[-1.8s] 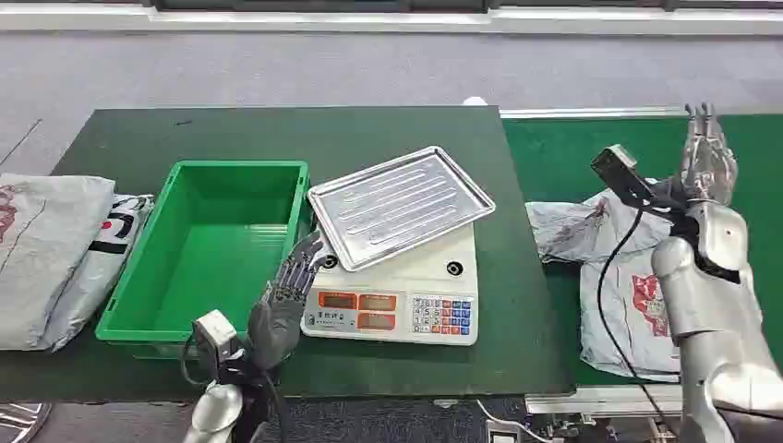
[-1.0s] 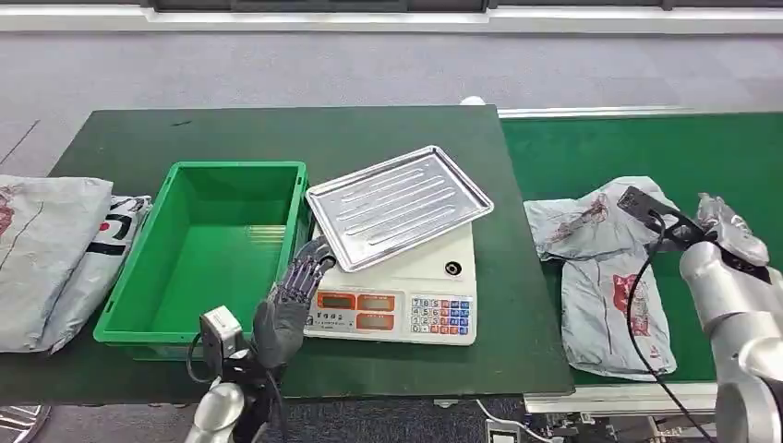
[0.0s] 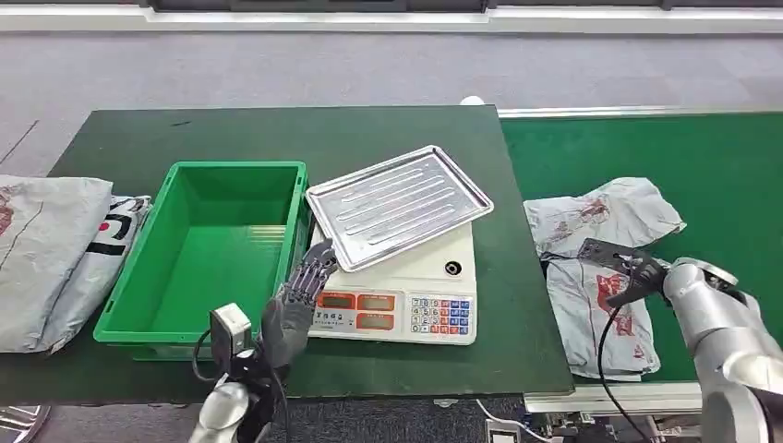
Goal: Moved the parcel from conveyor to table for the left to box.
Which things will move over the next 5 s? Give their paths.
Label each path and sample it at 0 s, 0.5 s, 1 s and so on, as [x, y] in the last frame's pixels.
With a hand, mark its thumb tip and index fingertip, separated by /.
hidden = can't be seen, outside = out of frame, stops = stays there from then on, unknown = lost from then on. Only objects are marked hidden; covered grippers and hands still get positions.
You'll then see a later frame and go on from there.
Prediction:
grey parcel with red print: [599, 311] [597, 311] [590, 308] [580, 308] [559, 272] [582, 208] [593, 146] [525, 124] [430, 158] [395, 195] [391, 218]
long grey parcel: [604, 220] [602, 220] [612, 203] [612, 190] [618, 207] [601, 214] [587, 220] [586, 220] [581, 224] [575, 223] [570, 221]
wide parcel with black and red lettering: hidden hidden [778, 244] [774, 252] [768, 259] [767, 269] [766, 278] [763, 284] [760, 290] [757, 294] [754, 296]
steel scale tray: [400, 207] [400, 207] [400, 207] [394, 208] [382, 208] [386, 208] stops
left robot hand: [312, 281]/[329, 242] [312, 281]/[329, 242] [308, 283]/[324, 245] [307, 280]/[324, 241] [296, 296]/[311, 259] [298, 294]/[314, 257] [305, 290]/[323, 252] [327, 280]/[347, 239] [335, 274]/[355, 233] [334, 275]/[354, 235] [326, 273]/[341, 232]
right robot hand: [636, 283]/[658, 262] [631, 284]/[653, 263] [563, 307]/[573, 280] [551, 308]/[554, 283] [533, 277]/[546, 256] [557, 230]/[569, 211] [570, 175]/[584, 156] [514, 133]/[527, 113] [428, 166]/[443, 148] [391, 192]/[405, 160] [390, 213]/[407, 151]

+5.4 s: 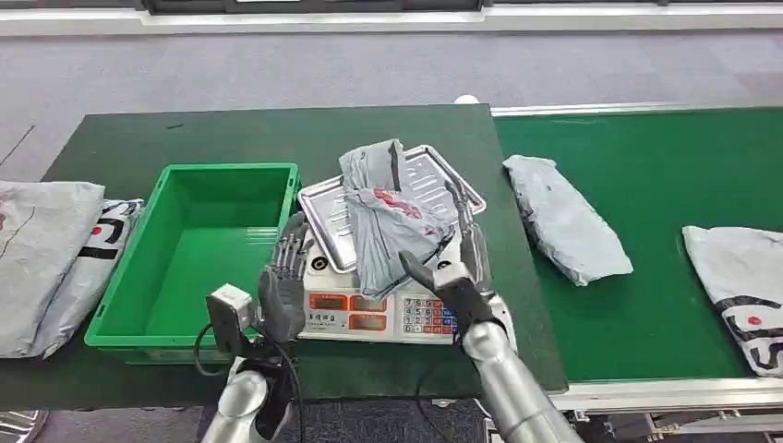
grey parcel with red print: [391, 218] [396, 214] [400, 211] [395, 212] [388, 214] [353, 202] [312, 186] [294, 184] [288, 184] [274, 186] [238, 197]
long grey parcel: [565, 220] [561, 218] [556, 216] [554, 215] [553, 215] [563, 246] [575, 284] [573, 291] [573, 294] [573, 297] [573, 302]
wide parcel with black and red lettering: [751, 297] [748, 296] [745, 295] [740, 295] [735, 296] [729, 297] [723, 297] [713, 297] [707, 298] [701, 299] [695, 299]
steel scale tray: [390, 208] [392, 207] [394, 207] [394, 207] [394, 207] [394, 207] [394, 207] [391, 207] [389, 212] [385, 219] [372, 230]
left robot hand: [301, 261]/[301, 214] [360, 262]/[363, 211] [420, 264]/[424, 209] [430, 262]/[427, 219] [429, 260]/[416, 232] [404, 238]/[394, 214] [373, 210]/[371, 188] [361, 208]/[355, 181] [356, 188]/[336, 166] [331, 167]/[289, 139] [243, 147]/[154, 74]
right robot hand: [404, 255]/[449, 182] [497, 274]/[599, 231] [591, 293]/[748, 280] [608, 280]/[778, 264] [607, 258]/[778, 231] [593, 250]/[777, 207] [576, 246]/[776, 185] [575, 245]/[773, 182] [563, 249]/[763, 184] [554, 257]/[751, 192] [552, 276]/[737, 219]
human hand with patterned sleeve: outside outside outside outside outside outside outside [472, 199]/[481, 206] [472, 223]/[479, 232] [466, 248]/[473, 261] [444, 272]/[456, 291]

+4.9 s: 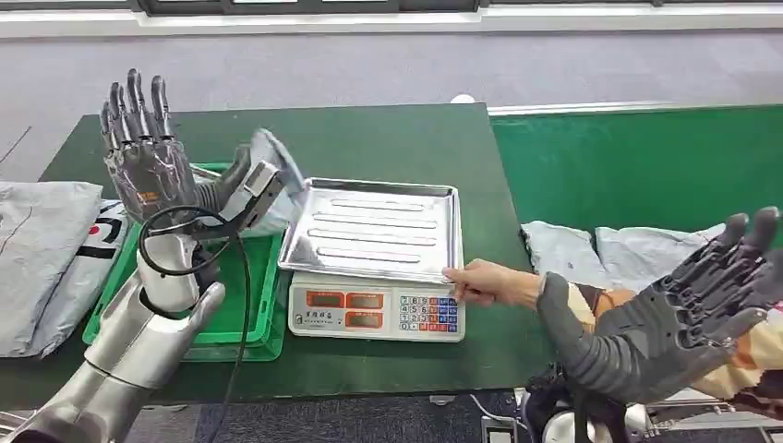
grey parcel with red print: [235, 193] [251, 212] stops
long grey parcel: [573, 301] [574, 303] [579, 306] [581, 306] [584, 307] [584, 308] [581, 308] [577, 308] [576, 312] [563, 300] [557, 269]
wide parcel with black and red lettering: [695, 299] [695, 299] [695, 299] [695, 299] [695, 299] [695, 299] [690, 300] [688, 302] [686, 316] stops
left robot hand: [245, 148]/[158, 77] [236, 141]/[141, 64] [315, 233]/[235, 138] [256, 193]/[240, 164] [284, 208]/[276, 177] [261, 228]/[240, 203] [248, 230]/[228, 203] [254, 230]/[234, 204] [248, 229]/[229, 203] [239, 233]/[218, 207] [236, 235]/[215, 210]
right robot hand: [553, 275]/[738, 218] [548, 279]/[734, 221] [510, 267]/[613, 205] [537, 273]/[570, 202] [573, 291]/[598, 224] [597, 283]/[620, 242] [589, 306]/[607, 268] [573, 313]/[579, 290] [568, 314]/[576, 292] [573, 291]/[585, 266] [590, 264]/[604, 240]

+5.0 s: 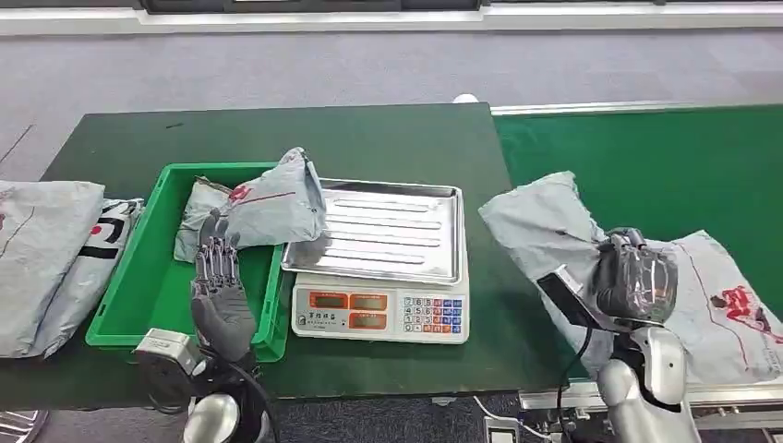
long grey parcel: [557, 269] [558, 303] [558, 303] [558, 303] [553, 320] [558, 320] [570, 310] [582, 300] [587, 272] [568, 201] [509, 159]
wide parcel with black and red lettering: [683, 311] [673, 308] [666, 308] [661, 308] [651, 307] [642, 306] [638, 307] stops
left robot hand: [236, 235]/[215, 210] [242, 226]/[224, 201] [261, 226]/[241, 202] [261, 233]/[243, 206] [260, 240]/[245, 214] [260, 240]/[247, 215] [261, 239]/[248, 213] [263, 238]/[249, 212] [266, 236]/[252, 211] [270, 231]/[255, 206] [276, 222]/[258, 198]
right robot hand: [590, 264]/[604, 240] [629, 199]/[634, 184] [609, 140]/[618, 116] [546, 244]/[576, 188] [529, 294]/[546, 250] [529, 295]/[540, 256] [537, 283]/[545, 250] [546, 270]/[550, 245] [552, 240]/[556, 216] [533, 164]/[537, 140] [476, 121]/[479, 98]

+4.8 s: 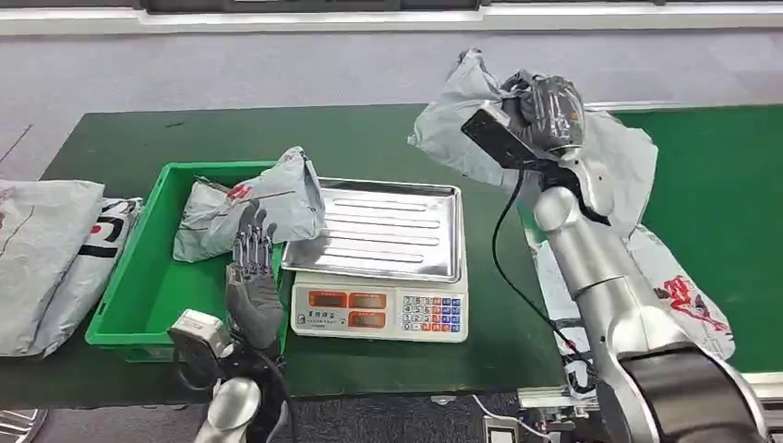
long grey parcel: [538, 147] [466, 178] [411, 203] [421, 219] [422, 221] [422, 221] [422, 221] [422, 221] [418, 219] [404, 199] [378, 128]
left robot hand: [273, 225]/[256, 201] [280, 218]/[262, 193] [287, 212]/[269, 185] [287, 208]/[269, 180] [282, 211]/[265, 181] [346, 227]/[338, 179] [398, 240]/[397, 179] [400, 238]/[403, 184] [373, 224]/[368, 191] [354, 215]/[350, 187] [306, 164]/[299, 133]
right robot hand: [503, 106]/[507, 83] [436, 142]/[439, 120] [382, 171]/[389, 140] [382, 179]/[409, 97] [407, 172]/[457, 93] [462, 245]/[576, 146] [504, 292]/[670, 182] [496, 242]/[664, 150] [447, 190]/[586, 108] [417, 177]/[541, 99] [406, 187]/[520, 107]
human hand with bare arm: outside outside outside outside outside outside outside outside outside [147, 78]/[169, 92] [219, 65]/[234, 80]

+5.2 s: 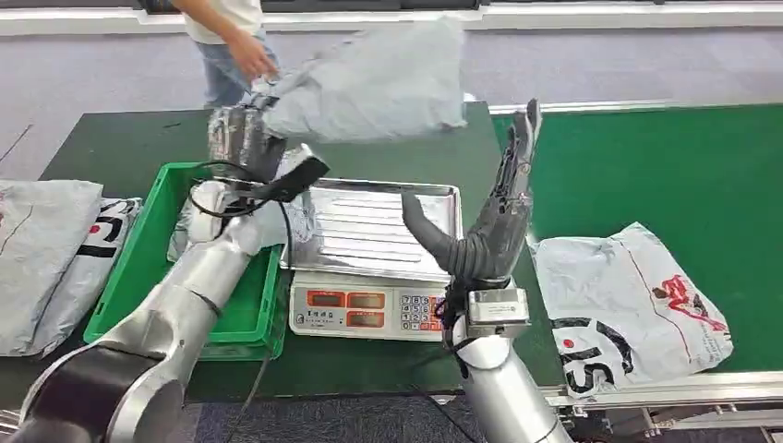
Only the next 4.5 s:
long grey parcel: [365, 86] [215, 120] [222, 143] [230, 162] [239, 181] stops
wide parcel with black and red lettering: [633, 308] [633, 308] [633, 308] [633, 308] [633, 308] [633, 312] [630, 314] [629, 314] [620, 316] [604, 310]
left robot hand: [279, 132]/[269, 98] [165, 190]/[144, 163] [166, 204]/[140, 179] [169, 213]/[136, 192] [171, 221]/[132, 206] [138, 251]/[108, 228] [180, 235]/[164, 215] [185, 233]/[169, 217] [204, 235]/[188, 212] [204, 247]/[188, 224]
right robot hand: [407, 196]/[517, 115] [453, 251]/[568, 182] [469, 267]/[590, 196] [491, 282]/[624, 215] [513, 297]/[658, 234] [555, 277]/[585, 240] [652, 283]/[675, 210] [663, 297]/[691, 228] [642, 337]/[659, 305] [609, 330]/[620, 302]
human hand with bare arm: [268, 56]/[278, 72] [492, 44]/[504, 59] outside outside outside outside outside outside outside outside

